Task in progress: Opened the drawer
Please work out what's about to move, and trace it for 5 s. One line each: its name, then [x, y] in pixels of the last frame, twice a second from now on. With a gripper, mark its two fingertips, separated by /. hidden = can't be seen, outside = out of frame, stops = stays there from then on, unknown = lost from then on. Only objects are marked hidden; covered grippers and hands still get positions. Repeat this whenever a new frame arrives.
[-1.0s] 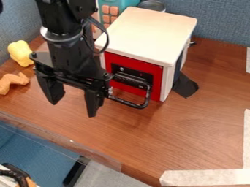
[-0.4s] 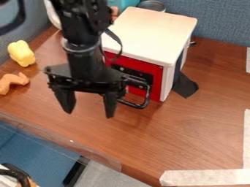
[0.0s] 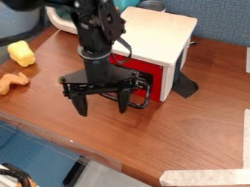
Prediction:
red-fronted wooden drawer: [139, 66] [139, 66] [139, 66] [139, 66] [138, 67] [135, 72] [131, 80] [128, 86] [126, 90] [123, 94] [121, 98]
blue plush mouse: hidden hidden hidden hidden hidden hidden [129, 68] [125, 73] [122, 78] [119, 82] [116, 85]
black robot gripper: [84, 116]/[122, 113] [92, 113]/[125, 102] [101, 113]/[130, 97] [110, 114]/[136, 98] [114, 118]/[135, 104] [115, 123]/[126, 114] [112, 139]/[120, 130] [106, 147]/[114, 138] [100, 152]/[109, 143] [96, 159]/[106, 149] [92, 162]/[102, 151]

